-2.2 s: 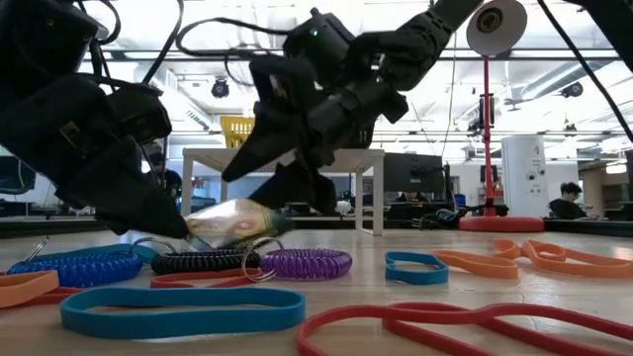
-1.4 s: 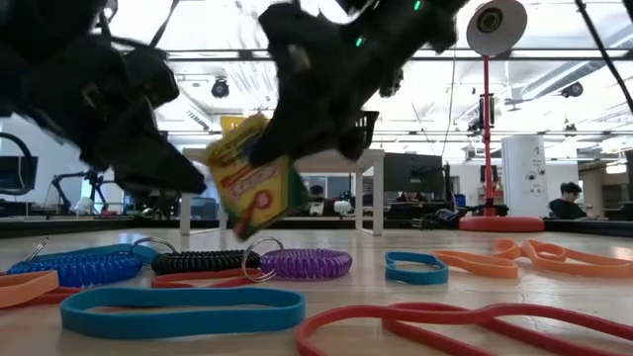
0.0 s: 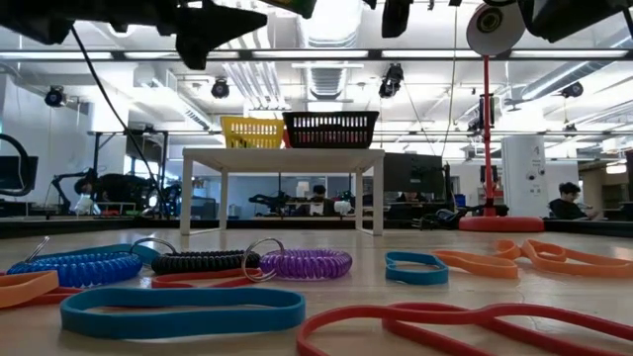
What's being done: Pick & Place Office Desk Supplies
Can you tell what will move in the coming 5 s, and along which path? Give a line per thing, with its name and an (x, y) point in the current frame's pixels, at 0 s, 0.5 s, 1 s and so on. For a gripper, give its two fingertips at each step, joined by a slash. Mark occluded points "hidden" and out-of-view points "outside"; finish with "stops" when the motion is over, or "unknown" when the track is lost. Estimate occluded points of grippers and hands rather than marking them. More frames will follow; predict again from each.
yellow Crayola crayon box: (284, 0) (291, 19) (284, 81) (264, 132) (270, 126) (305, 89) (329, 60) (325, 114) (331, 127) (333, 135) (333, 136)
robot's left gripper: (266, 18)/outside (267, 9)/(266, 6) (228, 124)/(226, 122) (216, 137)/(213, 136) (216, 137)/(213, 136) (217, 146)/(209, 140) (230, 127)/(223, 117) stops
robot's right gripper: outside outside (357, 45)/(360, 62) (292, 116)/(299, 127) (283, 120)/(285, 123) (325, 48)/(326, 50) (335, 58)/(336, 59) (322, 112)/(322, 113) (316, 122)/(317, 123) (324, 124)/(332, 129) (330, 126)/(338, 129)

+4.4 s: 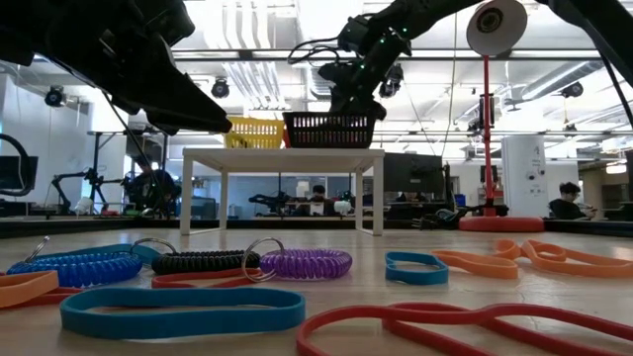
orange rubber band: (579, 260) (579, 260) (579, 260) (579, 260) (579, 260) (579, 260) (580, 255) (565, 239) (483, 221) (461, 250) (469, 247)
orange rubber band: (527, 250) (527, 250) (527, 250) (527, 250) (527, 250) (527, 250) (527, 245) (512, 229) (453, 218) (428, 238) (431, 237)
robot's right gripper: (325, 125)/(333, 130) (328, 125)/(336, 129) (325, 87)/(330, 87) (332, 45)/(334, 47) (460, 86)/(459, 90) (525, 193)/(506, 201) (542, 269)/(523, 264) (498, 213)/(497, 213) (456, 212)/(455, 215) (484, 245)/(479, 243) (486, 263)/(482, 262)

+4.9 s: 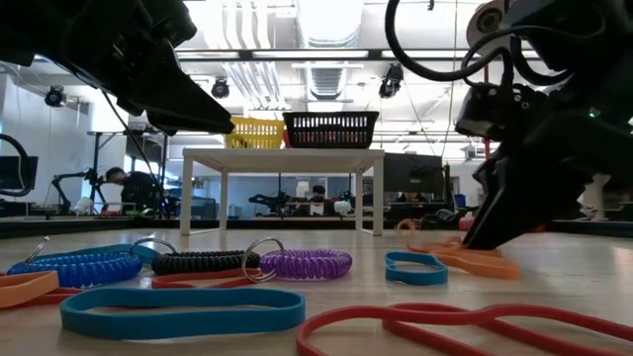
orange rubber band: (463, 251) (494, 231) (372, 75) (333, 75) (328, 106) (329, 124) (329, 134) stops
orange rubber band: (429, 237) (438, 236) (453, 241) stops
robot's right gripper: (486, 266)/(479, 264) (507, 208)/(507, 208) (367, 70)/(367, 70) (335, 69)/(335, 69) (328, 100)/(328, 100) (316, 109)/(321, 110) (331, 62)/(338, 68) (390, 88)/(393, 93) (404, 104)/(407, 108) (408, 53)/(408, 58) (429, 26)/(428, 30)

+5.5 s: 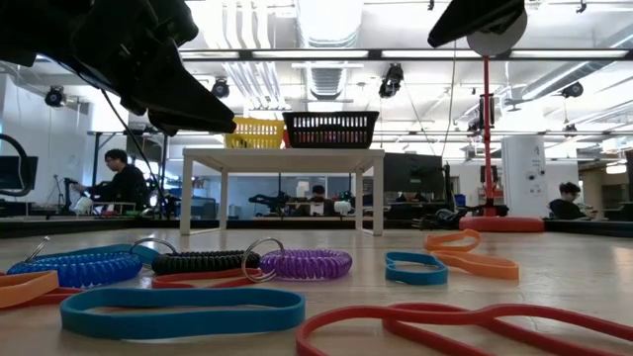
orange rubber band: (452, 241) (452, 241) (452, 241) (452, 241) (452, 241) (452, 241) (452, 241) (432, 224) (342, 138) (299, 90) (312, 94)
robot's right gripper: (433, 40)/(433, 43) (459, 38)/(456, 43) (505, 136)/(498, 147) (531, 209)/(514, 215) (539, 240)/(535, 240) (491, 205)/(489, 206) (470, 205)/(459, 206) (453, 244)/(450, 243) (317, 111)/(317, 111) (287, 83)/(287, 83) (303, 87)/(303, 87)

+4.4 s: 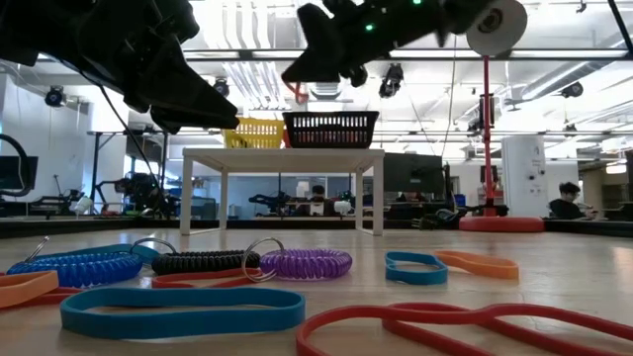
orange rubber band: (296, 90) (312, 89) (315, 114) (317, 130) stops
orange rubber band: (475, 264) (475, 264) (475, 264) (475, 264) (475, 264) (475, 264) (475, 264) (477, 264) (479, 265) (485, 265) (488, 265)
robot's right gripper: (282, 79)/(283, 79) (300, 82)/(300, 82) (308, 102)/(312, 103) (309, 84)/(320, 87) (325, 23)/(332, 32) (367, 24)/(371, 34) (428, 115)/(429, 123) (454, 218)/(434, 227) (464, 275)/(440, 270) (457, 255)/(456, 255) (447, 185)/(446, 185)

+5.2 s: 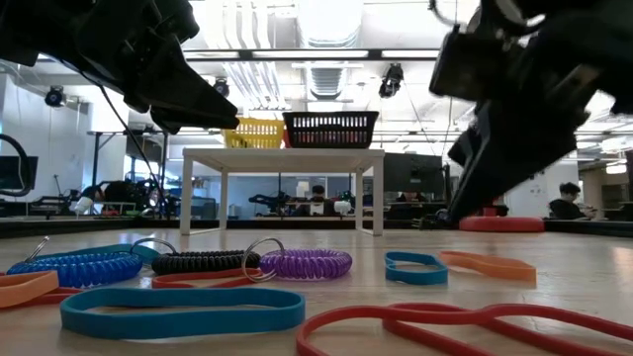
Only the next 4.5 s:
orange rubber band: (488, 265) (488, 265) (435, 214) (335, 112) (313, 88) (328, 115) (328, 127) stops
robot's right gripper: (461, 218)/(457, 220) (462, 275)/(450, 270) (411, 226)/(411, 226) (304, 74)/(304, 74) (320, 78)/(320, 78) (329, 104)/(329, 104) (328, 105)/(336, 106) (331, 52)/(341, 56) (329, 28)/(335, 35) (349, 43)/(353, 50)

